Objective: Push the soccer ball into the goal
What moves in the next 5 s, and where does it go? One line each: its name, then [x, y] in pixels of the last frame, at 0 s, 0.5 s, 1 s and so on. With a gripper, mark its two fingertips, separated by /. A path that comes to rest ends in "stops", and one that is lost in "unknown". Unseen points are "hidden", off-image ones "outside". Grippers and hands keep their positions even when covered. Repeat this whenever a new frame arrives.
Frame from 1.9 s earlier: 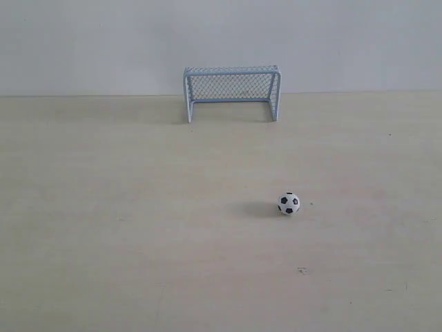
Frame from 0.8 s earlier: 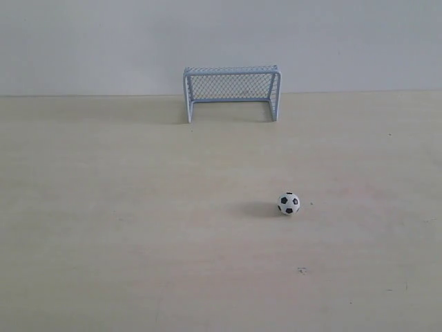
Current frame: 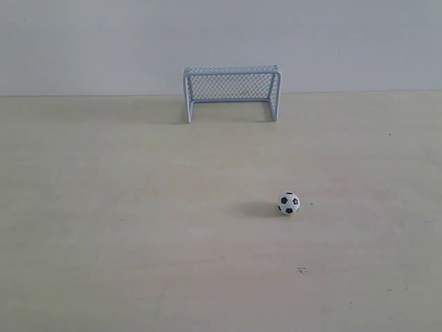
black and white soccer ball: [289, 203] [289, 203] [289, 203] [289, 203] [289, 203] [289, 203] [289, 203] [289, 203] hidden [209, 103] [198, 133]
robot's right gripper: outside outside outside outside outside [365, 172]/[365, 172] [320, 234]/[320, 234] [308, 225]/[308, 225] [309, 236]/[309, 236] [258, 126]/[258, 126] [275, 140]/[275, 140]

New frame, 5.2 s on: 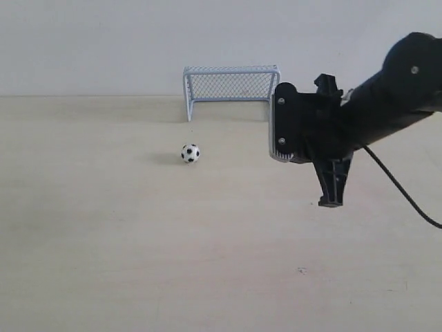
black and white soccer ball: [191, 154] [173, 214] [156, 284] hidden hidden hidden hidden hidden hidden hidden hidden
robot's right gripper: [293, 157]/[293, 157] [332, 168]/[332, 168] [362, 105]/[362, 105] [386, 109]/[386, 109] outside outside outside outside stops

